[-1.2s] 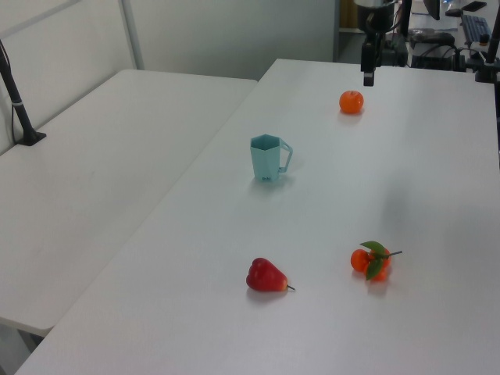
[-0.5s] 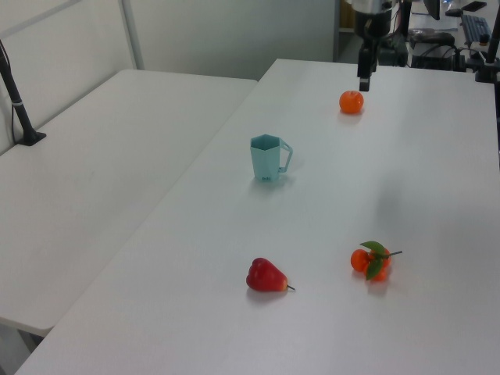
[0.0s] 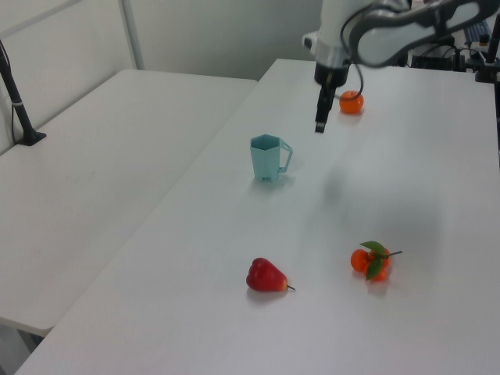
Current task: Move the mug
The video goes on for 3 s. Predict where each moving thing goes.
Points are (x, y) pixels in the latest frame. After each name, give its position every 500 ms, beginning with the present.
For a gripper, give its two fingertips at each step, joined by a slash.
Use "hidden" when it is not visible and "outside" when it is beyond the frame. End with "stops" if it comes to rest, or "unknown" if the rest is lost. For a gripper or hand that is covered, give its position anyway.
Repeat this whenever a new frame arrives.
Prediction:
light blue hexagonal mug: (269, 158) (269, 158) (268, 157) (270, 154) (295, 149) (339, 158) (353, 162)
gripper: (324, 112)/(319, 131) (302, 146)/(298, 166) (292, 151)/(288, 165) (288, 156)/(287, 161) (317, 144)/(315, 149) (366, 159)/(364, 164) (381, 150)/(375, 168)

